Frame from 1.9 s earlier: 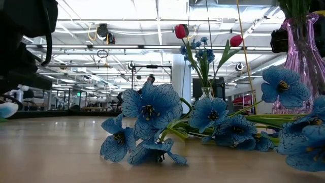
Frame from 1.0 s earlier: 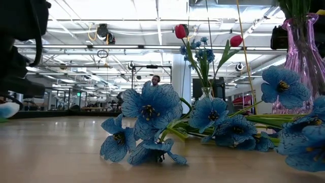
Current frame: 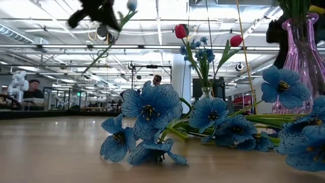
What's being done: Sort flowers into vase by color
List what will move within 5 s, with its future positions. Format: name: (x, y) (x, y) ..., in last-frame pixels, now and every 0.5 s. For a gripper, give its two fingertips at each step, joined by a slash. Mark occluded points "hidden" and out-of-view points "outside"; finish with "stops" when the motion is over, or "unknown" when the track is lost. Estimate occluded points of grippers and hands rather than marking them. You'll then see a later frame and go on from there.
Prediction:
light blue tulip: (113, 37) hidden hidden (220, 5) (219, 6) (229, 6) (251, 13) (270, 19) (281, 18) (289, 19) (298, 20)
robot's left gripper: (120, 31)/(120, 31) outside outside outside outside outside outside outside (175, 15)/(178, 9) (170, 20)/(173, 11) (179, 27)/(181, 20)
robot's right gripper: (273, 74)/(273, 74) (252, 3)/(252, 3) outside outside outside outside outside (254, 6)/(254, 6) outside outside outside

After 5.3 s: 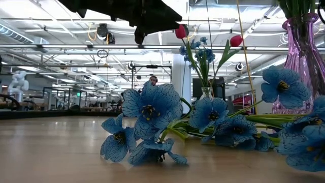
light blue tulip: (303, 20) (292, 20) (294, 20) (298, 20) (301, 20) (302, 20) (302, 20) (302, 20) (304, 20) (306, 20) (312, 20)
bunch of blue flowers: (213, 123) (208, 124) stops
pink glass vase: (303, 79) (297, 77) (298, 77) (300, 77) (302, 77) (303, 77) (303, 77) (304, 77) (305, 77) (306, 77) (312, 77)
robot's left gripper: (179, 26)/(181, 19) (179, 27)/(181, 21) (180, 19)/(181, 12) outside outside (254, 8)/outside (252, 10)/outside (266, 11)/outside (290, 7)/outside (295, 5)/outside outside

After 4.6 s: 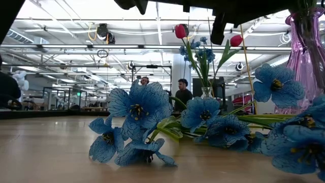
light blue tulip: (306, 20) (312, 20) (312, 20) (309, 20) (306, 20) (301, 20) (295, 20) (289, 20) (284, 20) (281, 20) (284, 22)
bunch of blue flowers: (206, 124) (206, 124) (206, 124) (206, 124) (206, 124) (206, 124) (204, 124) (202, 124) (200, 124) (194, 124) (193, 124)
pink glass vase: (307, 77) (313, 77) (314, 77) (310, 77) (306, 76) (303, 76) (298, 76) (293, 76) (288, 76) stops

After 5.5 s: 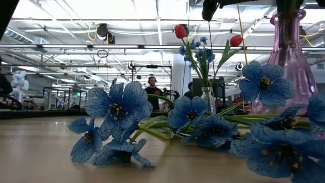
light blue tulip: (288, 25) (290, 28) (292, 31) stops
bunch of blue flowers: (193, 124) (193, 124) (193, 124) (193, 124) (193, 124) (193, 124) (193, 124) (193, 124) (192, 123) (177, 109) (167, 57)
pink glass vase: (286, 77) (290, 77) (293, 78) stops
robot's left gripper: outside outside outside (221, 8)/outside (148, 47)/(145, 43) (124, 72)/(118, 73) (120, 82)/(115, 82) (151, 98)/(139, 101) (165, 127)/(154, 130) (118, 116)/(118, 116) (151, 71)/(151, 71)
robot's right gripper: outside outside outside outside outside outside outside/(322, 33) outside/(323, 33) outside/(323, 33) (321, 25)/(319, 35) (302, 35)/(305, 43)

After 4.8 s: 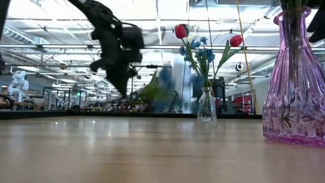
bunch of blue flowers: (161, 93) (176, 3) (200, 11) (208, 31) (213, 41) (218, 47) (222, 53) (218, 54) (213, 55) stops
red tulip: (192, 62) (192, 62) (192, 62) (193, 63) (194, 64) (195, 64) (196, 64) (195, 57) (193, 53) (192, 51) (190, 44)
robot's left gripper: (122, 99)/(122, 99) (177, 26)/(177, 26) (206, 38)/(206, 38) (205, 56)/(205, 56) (211, 64)/(211, 64) (214, 68)/(215, 68) (213, 67)/(216, 66) (208, 42)/(211, 41) (195, 38)/(197, 37) (195, 36)/(197, 35) (197, 8)/(197, 5)
robot's right gripper: (313, 32)/(314, 41) (292, 38)/(295, 45) (284, 41)/(290, 48) (283, 43)/(288, 49) stops

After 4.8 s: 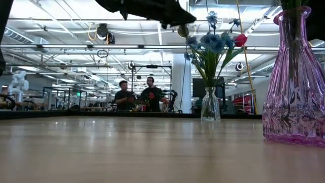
red tulip: (191, 45) (188, 44) (186, 43) (178, 50) (144, 93) (127, 117) (127, 118) (127, 118) (145, 83) (167, 45) (182, 33)
robot's left gripper: (194, 22)/(195, 20) (192, 22)/(192, 19) (191, 18)/(191, 15) (185, 16)/(185, 15) (163, 47)/(163, 47) (147, 70)/(147, 70) (142, 93)/(143, 93) (142, 121)/(142, 122) (153, 92)/(153, 92) (167, 19)/(167, 19) (181, 18)/(181, 17)
robot's right gripper: (283, 42)/(287, 48) (282, 41)/(287, 47) (282, 39)/(286, 46) (281, 39)/(286, 46) (282, 41)/(287, 48) (283, 43)/(287, 49) (283, 42)/(287, 47) (283, 40)/(287, 47) (272, 41)/(278, 47) (267, 48)/(273, 53) (267, 46)/(274, 51)

